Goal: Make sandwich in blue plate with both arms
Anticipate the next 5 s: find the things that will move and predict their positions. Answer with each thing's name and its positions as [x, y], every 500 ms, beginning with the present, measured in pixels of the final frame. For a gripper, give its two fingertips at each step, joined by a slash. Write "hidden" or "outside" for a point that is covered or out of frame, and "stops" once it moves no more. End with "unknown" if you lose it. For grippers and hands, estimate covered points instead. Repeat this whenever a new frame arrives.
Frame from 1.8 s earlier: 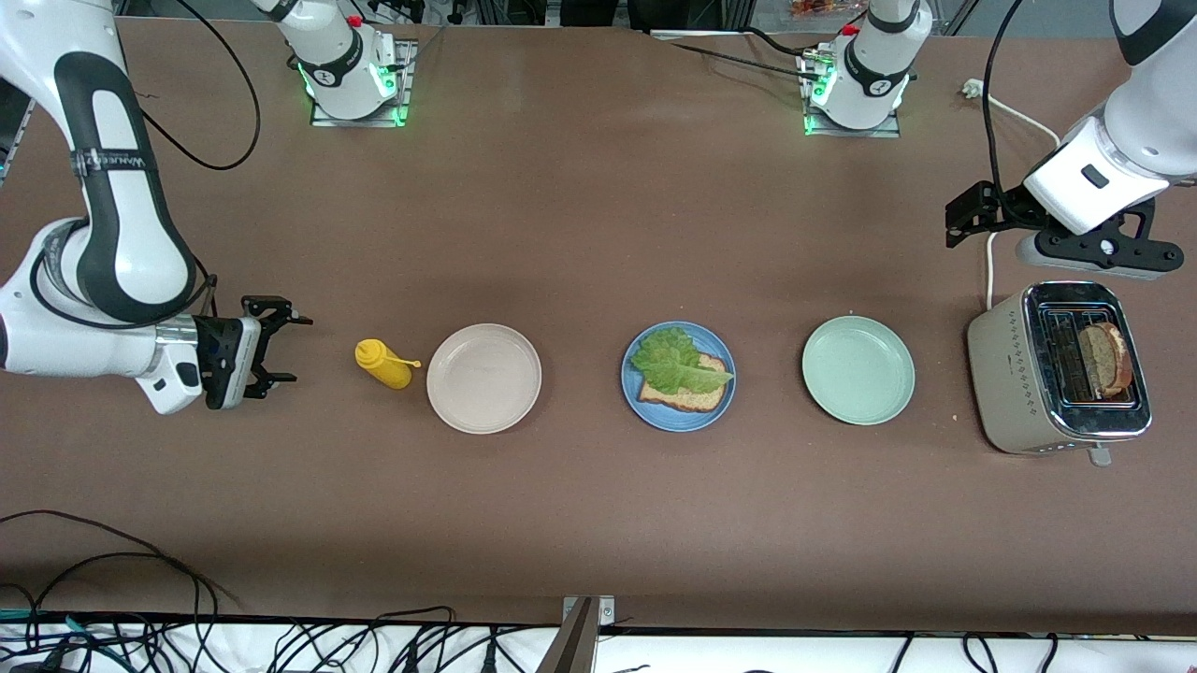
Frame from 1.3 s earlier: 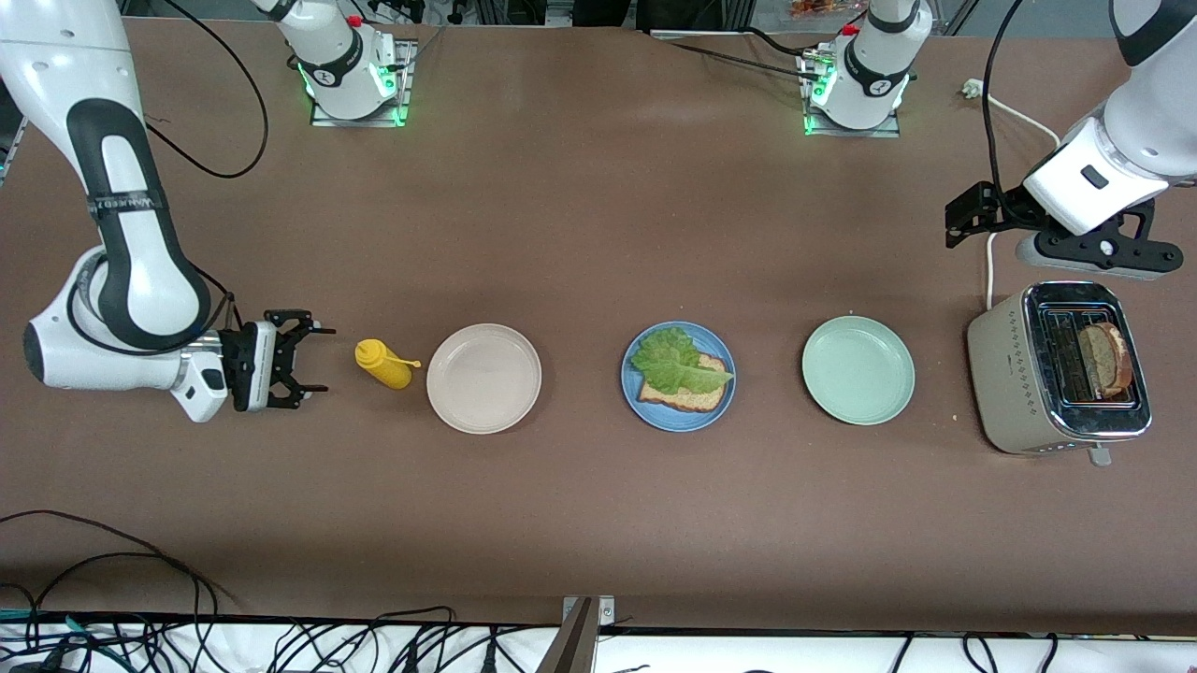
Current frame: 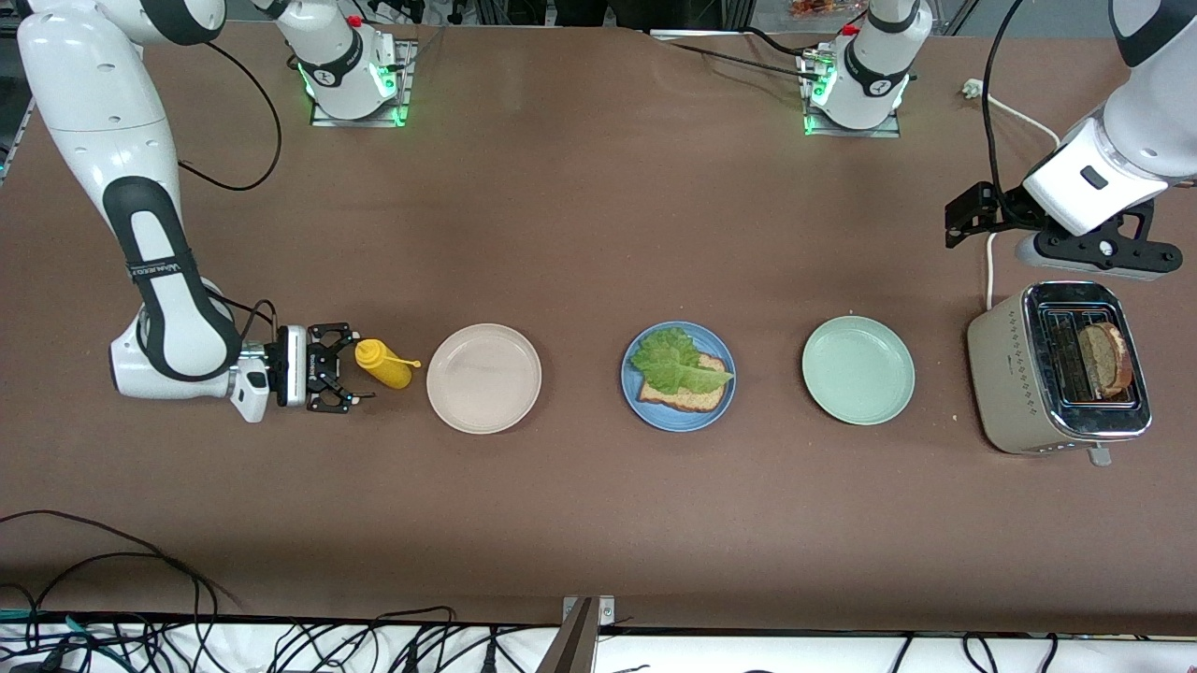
yellow mustard bottle: [383, 365] [383, 365] [383, 365] [386, 376] [401, 376] [450, 361] [511, 339] [543, 321] [551, 316] [566, 326] [569, 336]
robot's right gripper: [372, 391]/[372, 343] [384, 394]/[384, 346] [398, 395]/[398, 354] [405, 393]/[405, 373] [408, 391]/[408, 373] [437, 373]/[439, 358] [482, 350]/[486, 335] [508, 324]/[512, 310] [520, 321]/[523, 307] [530, 333]/[531, 321] [531, 344]/[532, 333]

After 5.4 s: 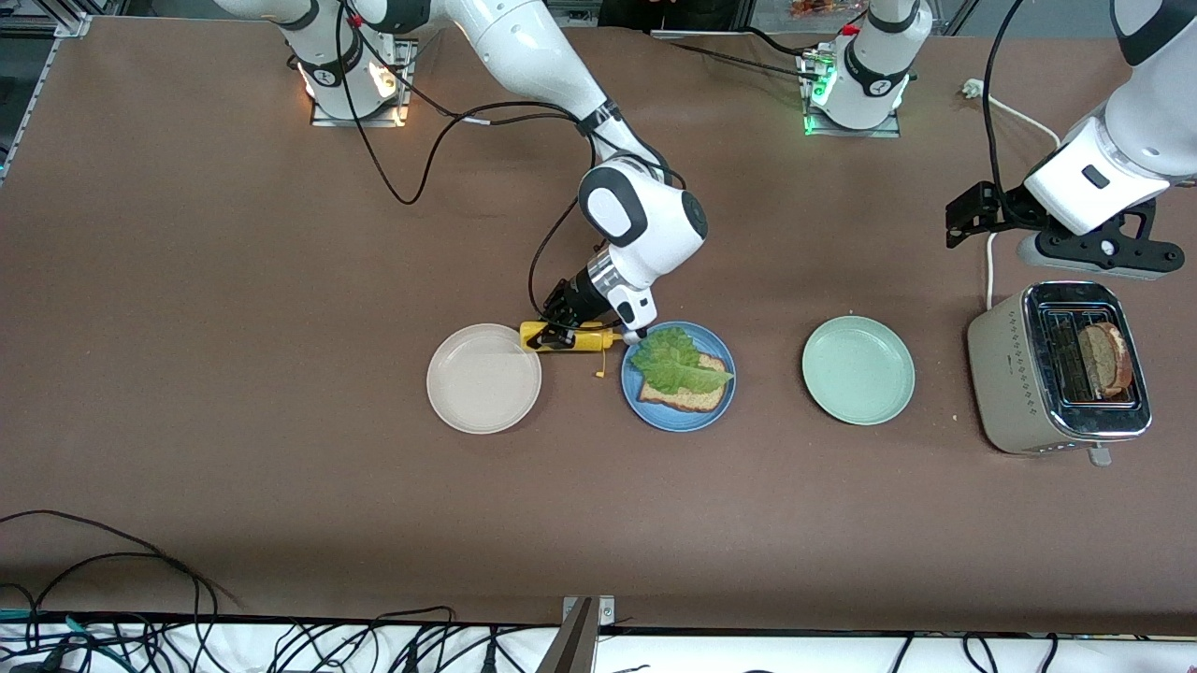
yellow mustard bottle: [569, 336] [552, 343] [536, 349] [518, 356] [468, 368] [404, 376] [387, 379] [383, 382] stops
robot's right gripper: [531, 345]/[532, 333] [531, 347]/[532, 336] [507, 360]/[511, 346] [481, 359]/[486, 343] [455, 369]/[458, 352] [396, 381]/[397, 364] [406, 383]/[403, 367] [399, 385]/[396, 371] [403, 391]/[400, 377] [400, 401]/[396, 381] [389, 419]/[380, 371]

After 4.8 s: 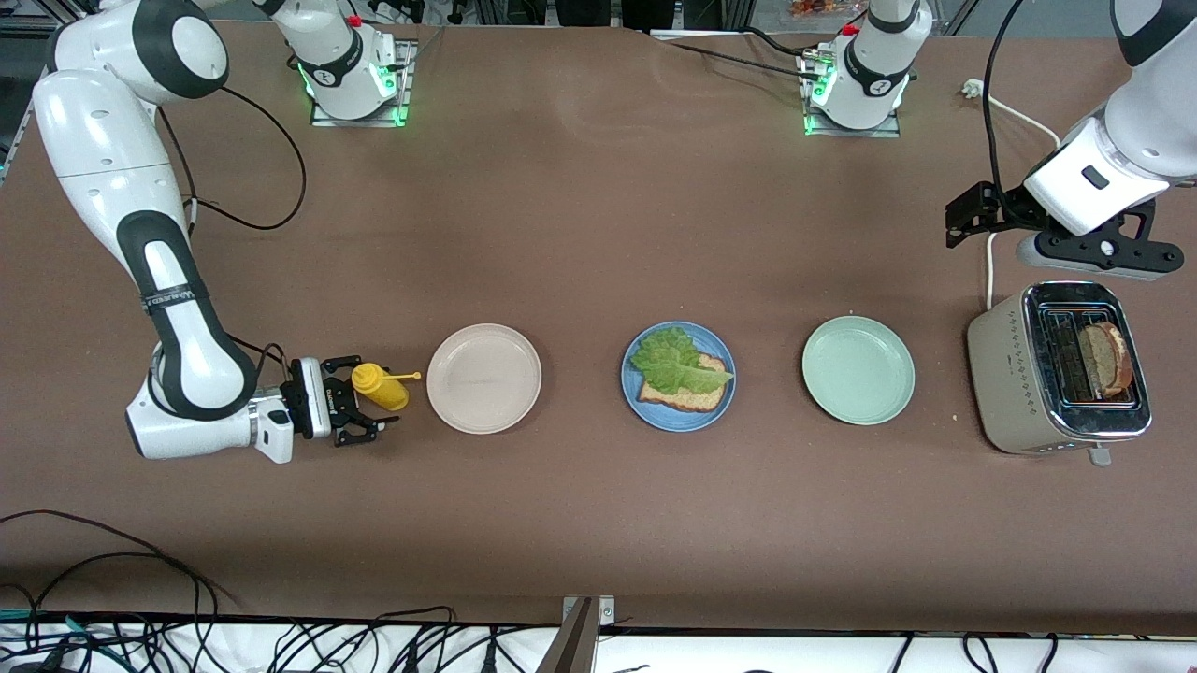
robot's left gripper: [951, 240]/[1025, 250] [951, 240]/[1025, 250] [951, 240]/[1025, 250] [950, 240]/[1024, 250] [950, 240]/[1024, 251] [957, 241]/[1031, 251] [975, 247]/[1048, 254] [1031, 278]/[1096, 275] [1091, 326]/[1161, 325] [1094, 353]/[1159, 350] [1092, 353]/[1125, 354]
robot's right gripper: [397, 414]/[388, 372] [356, 418]/[347, 371] [320, 422]/[313, 374] [282, 406]/[285, 351] [228, 377]/[260, 324] [211, 326]/[265, 288] [204, 305]/[273, 281] [132, 295]/[206, 287] [121, 293]/[194, 288] [106, 290]/[179, 287] [97, 289]/[170, 287]

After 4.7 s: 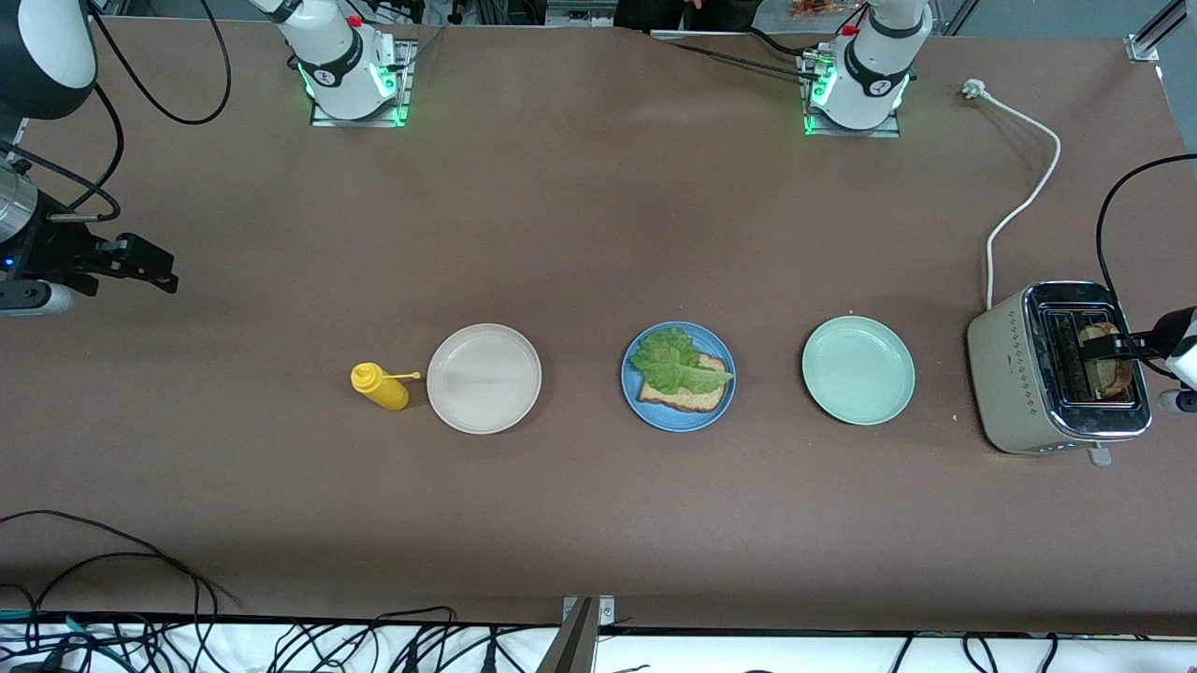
toasted bread slice: [1102, 361] [1081, 353] [1060, 345] [1015, 337] [881, 332] [747, 327] [684, 333] [668, 345] [671, 355] stops
robot's left gripper: [1083, 355]/[1140, 353] [1105, 351]/[1116, 352] [1107, 341]/[1113, 342] [1044, 309]/[1051, 311] [888, 292]/[895, 294] [747, 292]/[752, 295] [691, 334]/[695, 336] [681, 338]/[684, 340] [699, 351]/[706, 357] [716, 352]/[741, 375] [777, 352]/[821, 380]

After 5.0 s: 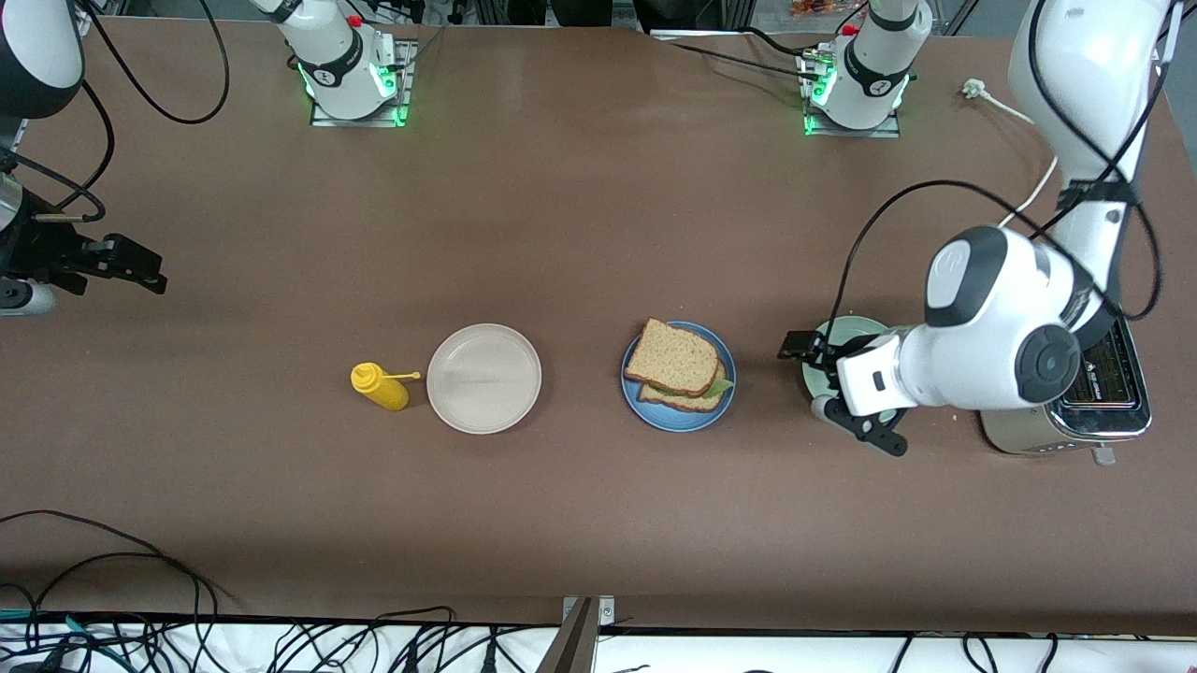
robot's left gripper: [780, 352]/[825, 380] [862, 323]/[926, 352] [900, 257]/[973, 276] [928, 233]/[1002, 246] [933, 213]/[1007, 225] [936, 212]/[1010, 224] [964, 219]/[1040, 228] [976, 229]/[1051, 236] [1001, 237]/[1077, 244] [994, 231]/[1070, 239] [978, 229]/[1055, 239]

